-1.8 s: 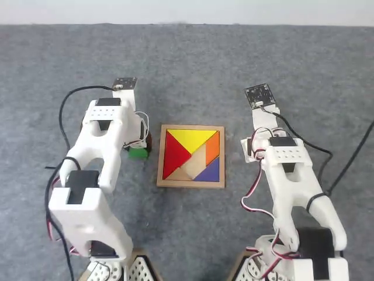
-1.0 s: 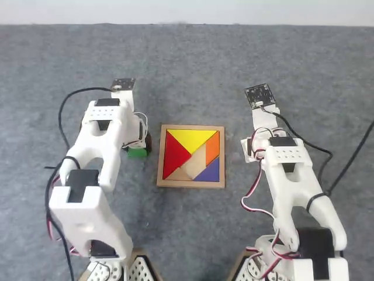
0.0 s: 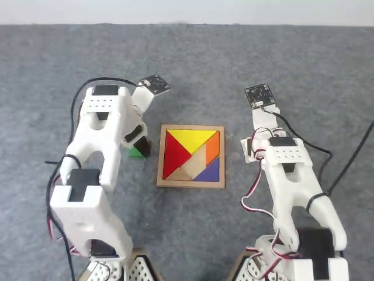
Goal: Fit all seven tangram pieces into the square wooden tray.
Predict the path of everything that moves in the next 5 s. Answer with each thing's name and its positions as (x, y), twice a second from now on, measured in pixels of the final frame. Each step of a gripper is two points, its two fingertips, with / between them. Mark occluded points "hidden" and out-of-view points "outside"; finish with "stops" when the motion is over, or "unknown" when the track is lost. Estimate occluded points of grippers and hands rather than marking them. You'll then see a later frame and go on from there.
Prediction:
left gripper: (127, 141)/(147, 156) (127, 141)/(148, 157) (126, 141)/(149, 157) (126, 142)/(152, 156) (128, 142)/(153, 157) (128, 139)/(153, 152) (128, 137)/(152, 149) (127, 143)/(149, 157) (127, 141)/(149, 158) (126, 140)/(148, 157) (126, 139)/(146, 156)

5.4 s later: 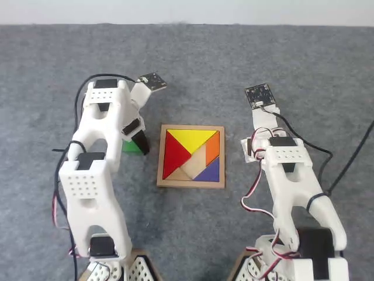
green square piece: (132, 143) (132, 143) (132, 143) (132, 143) (131, 143) (130, 141) (136, 136) (171, 147) (186, 151) (199, 155) (200, 155)
left gripper: (124, 139)/(146, 155) (119, 142)/(146, 147) (114, 145)/(147, 141) (117, 145)/(146, 141) (119, 146)/(145, 142) (120, 144)/(143, 140) (125, 138)/(149, 134) (160, 145)/(185, 145) (175, 150)/(206, 147) (172, 148)/(212, 141) (107, 129)/(158, 116)
right gripper: (261, 154)/(266, 153) (261, 154)/(266, 153) (261, 154)/(266, 153) (261, 154)/(266, 153) (261, 154)/(266, 153) (261, 154)/(266, 153) (261, 154)/(266, 153) (261, 154)/(266, 153) (261, 154)/(266, 153) (259, 154)/(265, 153) (247, 153)/(252, 151)

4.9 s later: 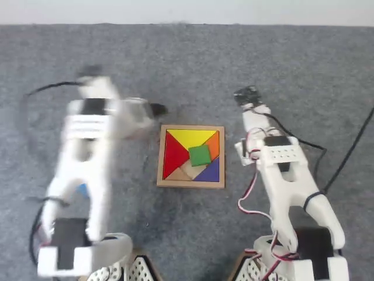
green square piece: (200, 155) (200, 155) (192, 165) (188, 168) (188, 168) (188, 168) (188, 168) (189, 168) stops
orange parallelogram piece: (213, 148) (213, 148) (207, 153) (205, 154) (207, 153) (209, 151) (212, 149) (212, 149) hidden hidden hidden
left gripper: (114, 124)/(167, 110) (80, 152)/(124, 140) (81, 153)/(121, 143) stops
right gripper: (254, 155)/(259, 153) (217, 147)/(221, 144) (207, 155)/(211, 152) (211, 152)/(215, 149) (214, 149)/(218, 146) (211, 149)/(215, 146) (213, 143)/(218, 140) (206, 150)/(210, 146) (197, 164)/(201, 160) (193, 167)/(196, 163) (190, 169)/(193, 165)

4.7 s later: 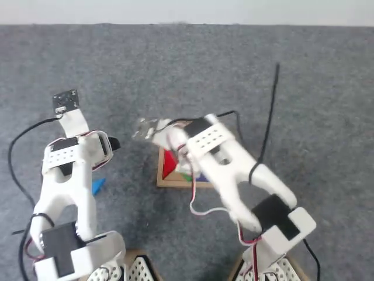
left gripper: (82, 154)/(120, 145) (82, 154)/(120, 145) (82, 154)/(120, 145) (82, 154)/(120, 145) (80, 160)/(115, 151) (77, 167)/(109, 157) (77, 179)/(99, 203) (81, 178)/(98, 201) (85, 178)/(97, 200) (86, 178)/(98, 199) (87, 180)/(101, 199)
right gripper: (192, 167)/(195, 163) (188, 170)/(191, 166) (200, 158)/(203, 154) (200, 158)/(204, 154) (207, 152)/(211, 149) (217, 144)/(221, 141) (226, 173)/(230, 170) (229, 171)/(233, 168) (232, 168)/(236, 165) stops

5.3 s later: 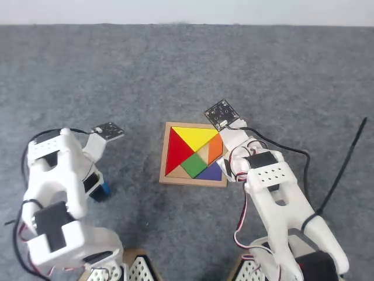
small blue triangle piece: (102, 189) (101, 193) (101, 193) (101, 193) (99, 194) (98, 196) (97, 197) (97, 197) (97, 197) (98, 195) (100, 191)
left gripper: (91, 181)/(102, 200) (89, 185)/(111, 199) (89, 190)/(118, 187) (90, 190)/(116, 189) (89, 191)/(116, 195) (89, 192)/(115, 201) (88, 193)/(114, 205) (88, 193)/(113, 205) (87, 193)/(116, 206) (86, 196)/(115, 212) (84, 198)/(111, 207)

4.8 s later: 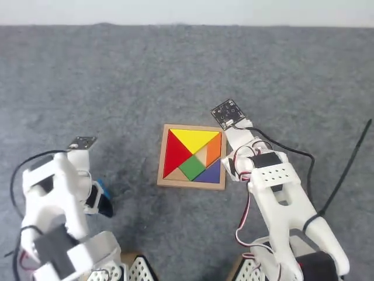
small blue triangle piece: (100, 191) hidden hidden hidden (99, 184) (99, 186) (106, 184) (111, 183) stops
left gripper: (85, 200)/(110, 216) (82, 194)/(111, 194) (83, 192)/(111, 190) (81, 188)/(109, 183) (77, 180)/(100, 168) (86, 188)/(107, 178) (97, 178)/(118, 171) (98, 173)/(124, 166) (86, 181)/(120, 171) (99, 190)/(126, 184) (103, 188)/(126, 184)

